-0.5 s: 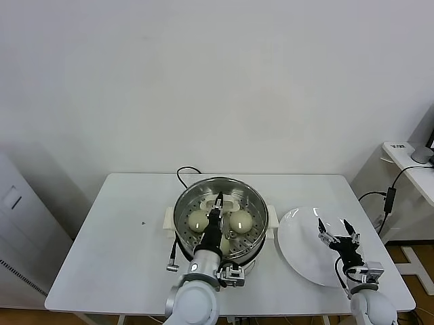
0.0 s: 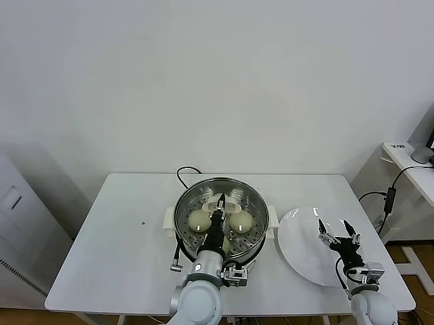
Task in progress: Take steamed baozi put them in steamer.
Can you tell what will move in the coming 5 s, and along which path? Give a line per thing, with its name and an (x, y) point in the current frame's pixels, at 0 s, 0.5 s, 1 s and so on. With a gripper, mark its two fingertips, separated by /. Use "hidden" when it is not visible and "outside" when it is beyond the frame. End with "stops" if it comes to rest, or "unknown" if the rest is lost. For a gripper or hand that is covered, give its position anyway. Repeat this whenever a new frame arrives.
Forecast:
robot's left gripper: (222, 195)/(222, 196) (219, 198)/(219, 199) (211, 195)/(217, 210) (160, 165)/(187, 184) (113, 190)/(140, 194) (112, 208)/(136, 210) (115, 213)/(139, 214) (114, 214)/(138, 215) (114, 214)/(138, 215) stops
robot's right gripper: (347, 222)/(323, 220) (349, 223)/(326, 220) (348, 223)/(324, 221) (349, 223)/(325, 221) (348, 221)/(323, 220) (348, 226)/(322, 225) (346, 228)/(320, 227) stops

